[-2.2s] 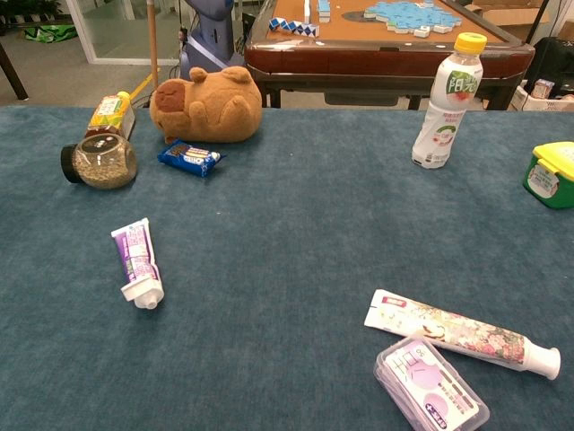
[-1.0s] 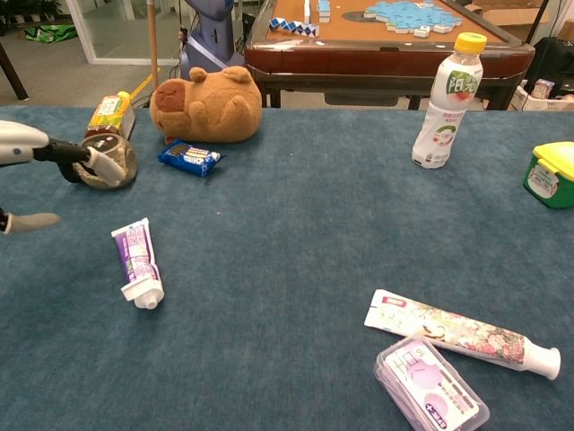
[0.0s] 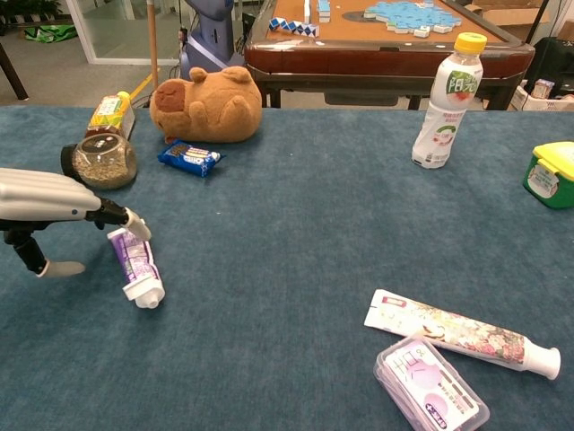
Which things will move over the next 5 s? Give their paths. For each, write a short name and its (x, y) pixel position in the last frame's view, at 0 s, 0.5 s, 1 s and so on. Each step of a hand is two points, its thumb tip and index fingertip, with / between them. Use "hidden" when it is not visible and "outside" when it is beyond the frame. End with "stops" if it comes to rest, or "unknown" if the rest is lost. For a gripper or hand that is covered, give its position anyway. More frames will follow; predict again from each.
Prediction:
purple toothpaste tube: (137, 264) (126, 259) (126, 259) (126, 259) (128, 255) (131, 250) (134, 247) (136, 244) (136, 244) (136, 244) (128, 236)
left robot hand: (83, 268)/(148, 238) (22, 277)/(90, 249) (53, 261)/(100, 223) (91, 268)/(123, 226) (105, 261)/(132, 221) (108, 250)/(132, 212) (111, 249)/(134, 213) (116, 250)/(134, 217) (119, 254)/(129, 230) (120, 253)/(126, 231) (116, 244)/(120, 225)

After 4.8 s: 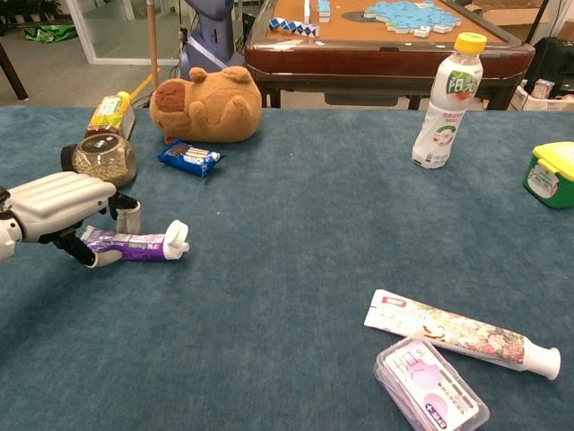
purple toothpaste tube: (135, 245) (117, 223) (152, 177) (203, 154) (224, 164) (222, 166) (211, 162) (200, 155) (194, 140) (191, 139) (194, 130)
left robot hand: (121, 254)/(123, 233) (109, 229)/(117, 212) (143, 181)/(148, 163) (189, 159)/(195, 136) (211, 169)/(216, 146) (209, 170)/(213, 148) (199, 163)/(202, 144) (190, 151)/(191, 135) (181, 135)/(182, 120) (177, 133)/(177, 119) (180, 125)/(180, 110)
right robot hand: outside outside outside (436, 102)/(362, 25) (357, 127)/(298, 75) (318, 155)/(265, 108) (333, 163)/(285, 121) (335, 169)/(292, 128) (330, 173)/(290, 131) (320, 163)/(282, 120) (303, 132)/(269, 43)

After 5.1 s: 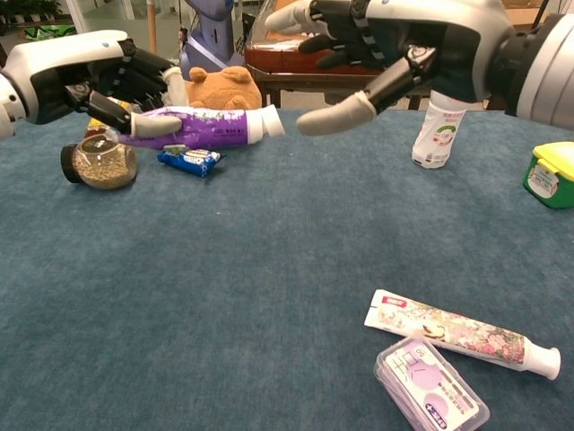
purple toothpaste tube: (196, 127) (195, 107) (201, 96) (201, 88) (191, 82) (188, 74) (181, 115) (190, 187) (207, 236) (189, 229) (148, 207)
left robot hand: (181, 123)/(181, 108) (178, 103)/(178, 87) (181, 91)/(181, 74) (184, 84)/(181, 66) (179, 76)/(174, 59) (177, 67)/(171, 52) (172, 110)/(168, 95) (182, 183)/(183, 167) (200, 232)/(207, 216) (181, 220)/(207, 183) (143, 191)/(178, 122)
right robot hand: (299, 125)/(266, 24) (255, 40)/(257, 11) (238, 7)/(234, 2) (219, 0)/(211, 0) (211, 0)/(197, 0) (224, 0)/(211, 0) (247, 0)/(233, 0) outside outside outside outside

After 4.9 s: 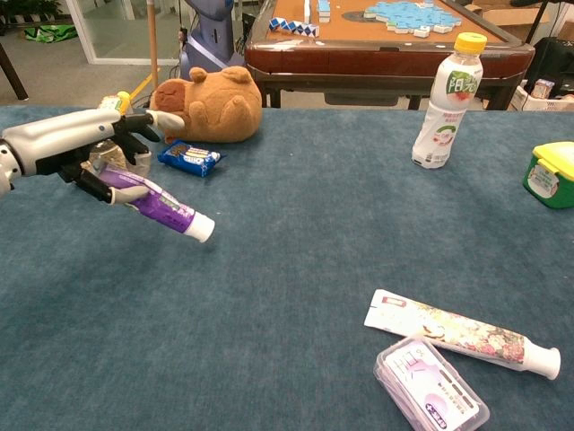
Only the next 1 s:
purple toothpaste tube: (152, 201) (132, 230) (132, 230)
left robot hand: (147, 190)/(183, 125) (128, 192)/(161, 110) (30, 177)/(50, 83)

